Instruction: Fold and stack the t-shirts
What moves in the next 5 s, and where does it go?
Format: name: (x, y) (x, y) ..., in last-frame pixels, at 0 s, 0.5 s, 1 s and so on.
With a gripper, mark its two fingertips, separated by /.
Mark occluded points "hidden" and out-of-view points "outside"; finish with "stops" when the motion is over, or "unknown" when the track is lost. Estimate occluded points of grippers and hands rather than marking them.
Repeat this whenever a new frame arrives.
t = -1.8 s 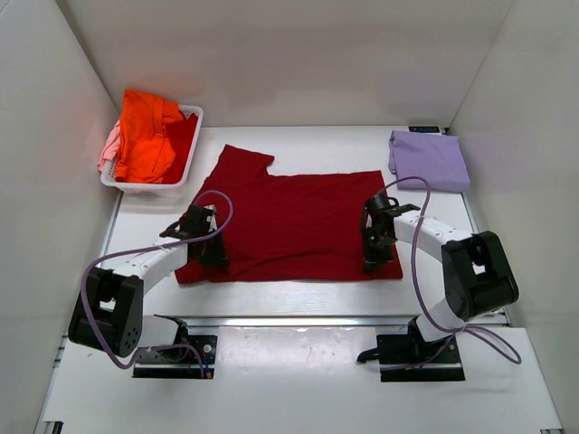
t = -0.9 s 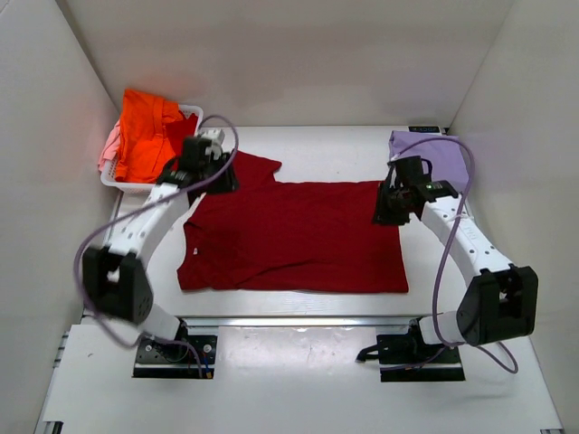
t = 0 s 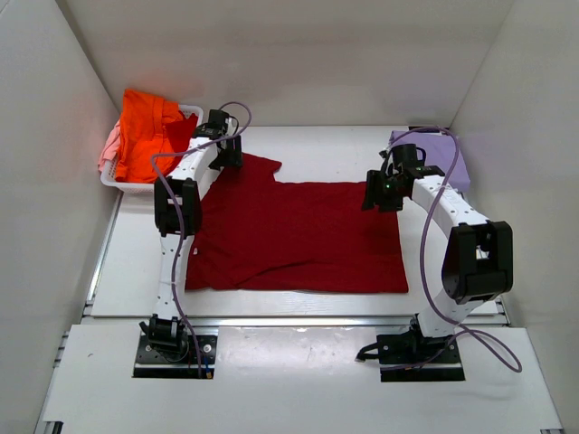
dark red t-shirt: (291, 232) (291, 232) (291, 232) (291, 232) (292, 234) (293, 241) (293, 251) (293, 254) (293, 254) (296, 251) (306, 237)
robot's left gripper: (218, 169)/(238, 168) (229, 171)/(229, 171) (231, 172)/(231, 172) (232, 173)/(232, 173) (231, 185)/(231, 185) (219, 201)/(219, 201) (205, 225)/(205, 225) (205, 241)/(205, 241) (198, 250)/(208, 249) (221, 261)/(227, 260) (253, 195)/(255, 195)
robot's right gripper: (363, 208)/(375, 209) (376, 196)/(392, 199) (379, 179)/(395, 182) (380, 182)/(380, 182) (383, 180)/(383, 180) (389, 202)/(389, 202) (397, 222)/(397, 222) (396, 233)/(396, 233) (402, 231)/(403, 232) (379, 231)/(379, 231) (376, 235)/(376, 235)

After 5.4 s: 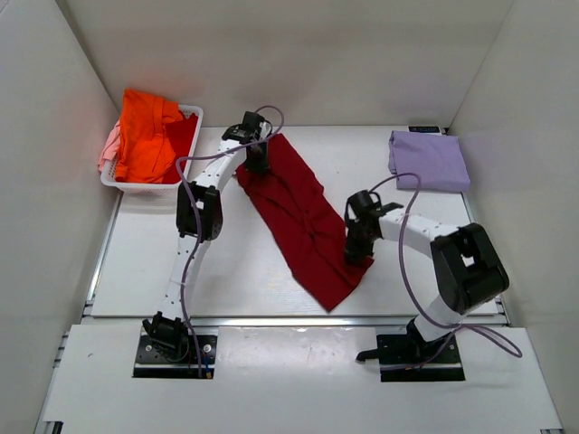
dark red t-shirt: (305, 222) (299, 226) (296, 224) (296, 224) (296, 224) (296, 226) (296, 236) (297, 211) (295, 205) (294, 203) (293, 211)
robot's left gripper: (263, 173)/(264, 173) (279, 166)/(280, 166) (287, 152)/(288, 152) (267, 163)/(272, 163) (245, 288)/(258, 289) (259, 301)/(262, 301) (256, 316)/(256, 316) (263, 236)/(263, 236) (249, 205)/(260, 198) (245, 252)/(259, 245) (252, 247)/(252, 247)
robot's right gripper: (345, 260)/(345, 260) (321, 285)/(321, 285) (311, 285)/(311, 285) (338, 271)/(339, 272) (334, 293)/(346, 294) (329, 303)/(330, 304) (332, 322)/(332, 322) (332, 248)/(332, 248) (336, 201)/(346, 205) (328, 263)/(339, 268) (320, 256)/(320, 256)

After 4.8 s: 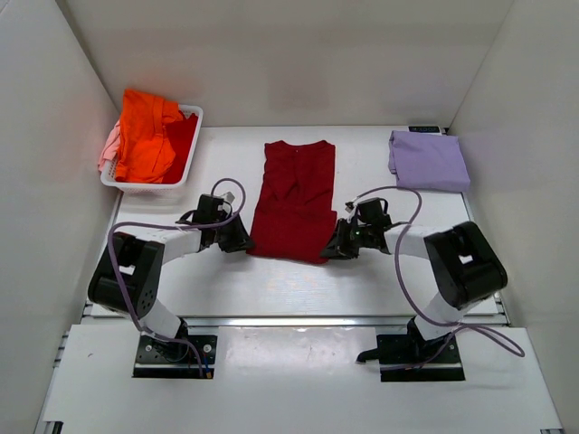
dark red t-shirt: (294, 203) (292, 229) (293, 234) (291, 213) (289, 202) (278, 202) (319, 195) (385, 173) (416, 164) (422, 162) (425, 162)
robot's left gripper: (248, 248)/(255, 245) (251, 275)/(251, 275) (247, 293)/(247, 293) (246, 172)/(259, 165) (241, 204)/(255, 195) (230, 204)/(243, 195) (228, 211)/(241, 202) (233, 213)/(245, 205) (235, 214)/(247, 206) (234, 214)/(247, 206) (234, 215)/(252, 205)
robot's right gripper: (320, 255)/(322, 256) (326, 276)/(326, 276) (331, 295)/(331, 295) (331, 174)/(338, 177) (326, 200)/(342, 206) (293, 201)/(304, 205) (334, 195)/(336, 195) (409, 162)/(411, 161) (448, 145)/(449, 144) (456, 153)/(458, 153) (449, 152)/(473, 155)

